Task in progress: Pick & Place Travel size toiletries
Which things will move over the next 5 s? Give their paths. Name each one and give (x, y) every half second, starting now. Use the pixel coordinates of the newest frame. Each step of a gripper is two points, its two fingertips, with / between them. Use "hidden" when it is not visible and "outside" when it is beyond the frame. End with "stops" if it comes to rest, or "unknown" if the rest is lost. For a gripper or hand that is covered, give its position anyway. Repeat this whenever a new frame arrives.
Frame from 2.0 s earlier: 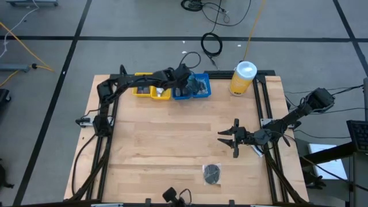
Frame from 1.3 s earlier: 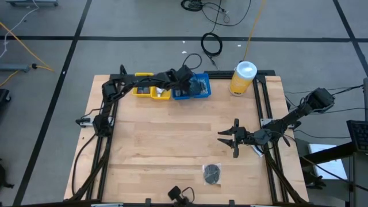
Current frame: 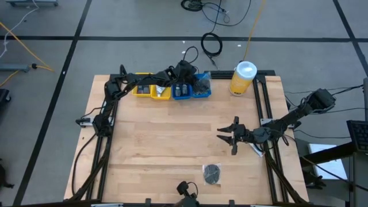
small white toothpaste tube: (256, 149) (256, 149) (256, 149) (256, 149) (256, 149) (256, 149) (256, 149) hidden hidden hidden (206, 130)
robot's left gripper: (199, 79)/(199, 79) (192, 92)/(192, 92) (185, 124)/(185, 124) (182, 130)/(182, 130) (182, 129)/(182, 130) (182, 130)/(182, 130) (182, 129)/(182, 129) (182, 129)/(182, 129) (182, 128)/(182, 129) (182, 128)/(182, 129) (189, 133)/(189, 135)
robot's right gripper: (217, 135)/(217, 130) (214, 119)/(216, 117) (208, 91)/(208, 91) (207, 83)/(207, 83) (203, 83)/(203, 83) (213, 106)/(213, 106) (247, 141)/(248, 141) (248, 144)/(254, 139) (250, 143)/(253, 140) (227, 142)/(228, 140) (205, 128)/(205, 126)

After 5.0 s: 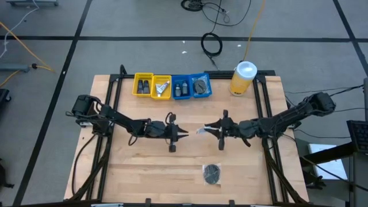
small white toothpaste tube: (206, 130) (204, 122) (204, 122) (200, 124) (190, 118) (172, 98) (162, 86) (165, 87) stops
robot's left gripper: (189, 133)/(189, 135) (198, 114)/(202, 126) (200, 114)/(203, 122) (202, 122)/(202, 122) (190, 118)/(190, 118) (161, 98)/(161, 98) (158, 89)/(159, 89) (165, 93)/(165, 94) (174, 126)/(174, 127) (174, 129)/(174, 130) (174, 126)/(175, 127)
robot's right gripper: (205, 128)/(205, 126) (204, 121)/(204, 118) (204, 120)/(204, 118) (204, 122)/(205, 117) (206, 128)/(208, 119) (207, 128)/(209, 119) (207, 128)/(209, 119) (206, 130)/(207, 122) (205, 144)/(205, 136) (217, 165)/(217, 154) (212, 174)/(210, 164)

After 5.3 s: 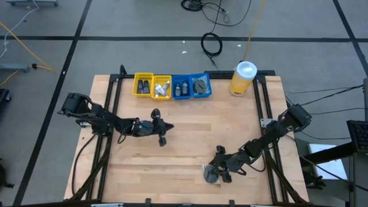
dark round sponge in clear wrapper: (211, 174) (209, 174) (196, 151) (194, 144) (194, 143) (194, 143) (195, 141) (196, 134) (197, 126) (198, 115) (200, 90)
robot's left gripper: (174, 126)/(175, 127) (176, 129)/(176, 129) (186, 136)/(185, 142) (195, 143)/(193, 153) (193, 146)/(193, 147) (192, 144)/(192, 145) (193, 143)/(193, 145) (194, 143)/(193, 145) (194, 140)/(193, 147) (174, 123)/(177, 133) (174, 125)/(176, 134)
robot's right gripper: (212, 173)/(210, 164) (209, 166)/(208, 165) (200, 143)/(200, 143) (199, 139)/(199, 139) (199, 141)/(200, 137) (200, 143)/(202, 134) (198, 147)/(198, 142) (198, 144)/(198, 141) (199, 143)/(199, 142) (204, 112)/(204, 112) (205, 83)/(205, 83)

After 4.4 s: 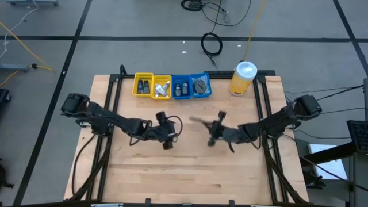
dark round sponge in clear wrapper: (198, 120) (200, 95) (201, 86) stops
robot's left gripper: (177, 124)/(179, 134) (174, 125)/(176, 134) (174, 125)/(176, 134) (174, 125)/(176, 134) (173, 125)/(176, 134) (173, 125)/(176, 134) (174, 125)/(176, 134) (173, 125)/(176, 134) (173, 125)/(176, 134) (170, 120)/(171, 123) (152, 117)/(152, 117)
robot's right gripper: (202, 123)/(202, 123) (205, 85)/(205, 85) (203, 85)/(203, 84) (202, 91)/(203, 86) (199, 112)/(199, 108) (224, 117)/(223, 113) (230, 120)/(229, 117) (229, 119)/(229, 117) (228, 124)/(228, 122) stops

